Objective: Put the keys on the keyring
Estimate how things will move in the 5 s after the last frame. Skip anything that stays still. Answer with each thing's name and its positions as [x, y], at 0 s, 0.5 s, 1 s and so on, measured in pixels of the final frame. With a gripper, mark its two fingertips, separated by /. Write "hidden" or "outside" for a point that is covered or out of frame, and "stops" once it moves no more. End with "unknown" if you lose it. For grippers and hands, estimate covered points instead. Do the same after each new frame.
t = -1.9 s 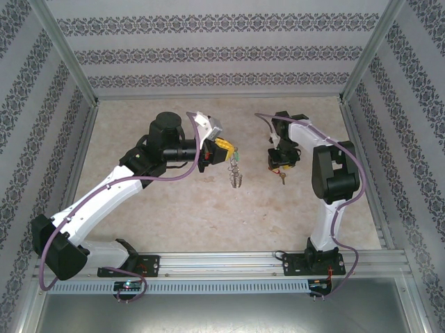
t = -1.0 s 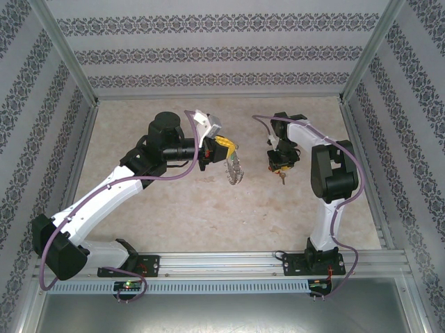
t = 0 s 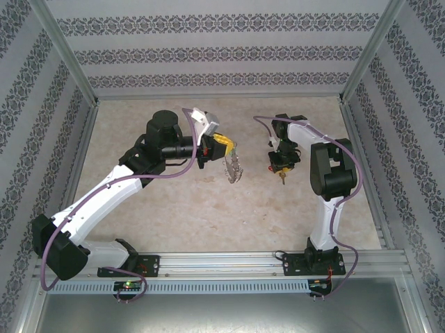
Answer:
metal plate keyring with small rings: [232, 165] [232, 164] [231, 163] [231, 162] [228, 161] [225, 159] [222, 157] [221, 157] [222, 159] stops
key with red tag: [280, 174] [280, 174] [280, 174] [280, 173] [266, 159] [253, 145] [240, 133] [233, 134] [229, 139] stops
key with green tag: [232, 153] [232, 152] [231, 151] [230, 149] [228, 147] [226, 145] [224, 144] [222, 144] [223, 146] stops
robot's left gripper: [233, 145]/[233, 145] [230, 143]/[231, 143] [229, 141]/[229, 141] [229, 141]/[229, 141] [229, 141]/[229, 141] [228, 137]/[228, 137] [221, 136]/[222, 136] [220, 137]/[220, 137] [222, 140]/[222, 140] [223, 140]/[223, 140] [224, 137]/[224, 137]
robot's right gripper: [278, 172]/[283, 172] [279, 172]/[283, 172] [280, 173]/[283, 172] [281, 173]/[282, 173] [280, 172]/[280, 172] [260, 147]/[260, 147] [241, 128]/[241, 128] [235, 132]/[235, 132] [233, 135]/[233, 134] stops

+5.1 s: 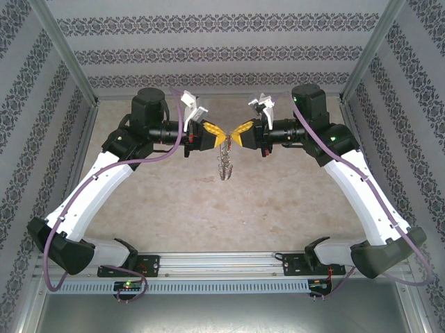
robot's right gripper: [233, 137]/[233, 137] [234, 135]/[234, 135] [234, 135]/[234, 135] [233, 135]/[233, 135] [233, 135]/[233, 135] [232, 136]/[232, 136] [232, 138]/[232, 137] [231, 137]/[231, 137] [231, 140]/[231, 140] [232, 144]/[232, 143] [233, 146]/[233, 146]

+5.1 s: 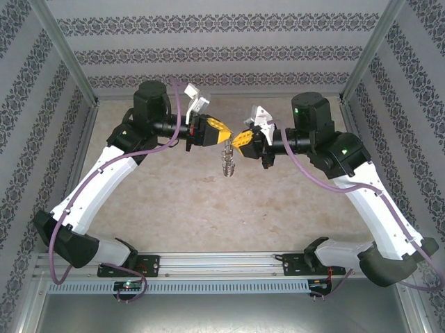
metal plate keyring with small rings: [228, 157] [228, 155] [229, 153] [228, 150] [226, 148] [225, 151] [227, 148] [226, 148] [227, 150] [232, 153] [235, 156]
robot's left gripper: [229, 133]/[229, 133] [229, 132]/[229, 132] [229, 128]/[229, 128] [228, 125]/[228, 125] [226, 124]/[226, 124] [226, 124]/[226, 124] [227, 124]/[227, 124] [227, 124]/[227, 124] [225, 119]/[226, 122] [228, 126]/[230, 133] [231, 141]/[231, 141]
robot's right gripper: [233, 146]/[233, 145] [239, 143]/[239, 143] [242, 143]/[245, 136] [236, 122]/[237, 117] [235, 127]/[236, 121] [233, 129]/[234, 123] [230, 129]/[231, 124] [229, 126]/[229, 126] [232, 126]/[232, 126] [234, 132]/[234, 131] [235, 139]/[235, 139]

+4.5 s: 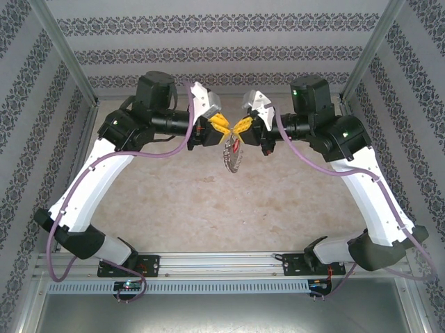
metal plate keyring with small rings: [232, 153] [235, 156] [237, 158] [236, 157] [234, 152] [233, 151] [232, 155] [234, 158] [235, 160] stops
key with red tag: [236, 143] [237, 145] [239, 148] [240, 146] [241, 142] [241, 142] [240, 146] stops
robot's left gripper: [228, 126]/[230, 133] [231, 141]/[231, 141] [233, 143]/[233, 143] [234, 133]/[234, 133] [236, 126]/[236, 126] [232, 118]/[233, 127] [232, 126]/[234, 135] [234, 132]/[235, 137] [235, 135]/[236, 139] [236, 141]/[236, 141] [236, 139]/[236, 139]
robot's right gripper: [234, 132]/[234, 132] [235, 139]/[235, 139] [234, 143]/[236, 138] [235, 136]/[237, 130] [238, 127]/[238, 127] [237, 131]/[237, 131] [237, 137]/[238, 137] [237, 139]/[237, 139] [237, 139]/[238, 139] [239, 142]/[239, 142] [239, 143]/[239, 141]

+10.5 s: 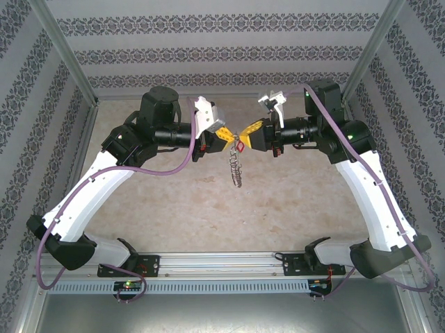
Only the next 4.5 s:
metal plate keyring with small rings: [236, 164] [233, 159] [227, 156] [228, 156] [231, 155] [234, 156] [233, 156] [229, 156] [232, 156] [235, 164]
robot's left gripper: [233, 139]/[233, 139] [233, 139]/[233, 140] [232, 139]/[232, 139] [234, 138]/[234, 138] [233, 134]/[233, 134] [233, 134]/[233, 135] [233, 135]/[233, 136] [232, 134]/[232, 135] [230, 129]/[232, 139] [227, 132]/[230, 143]

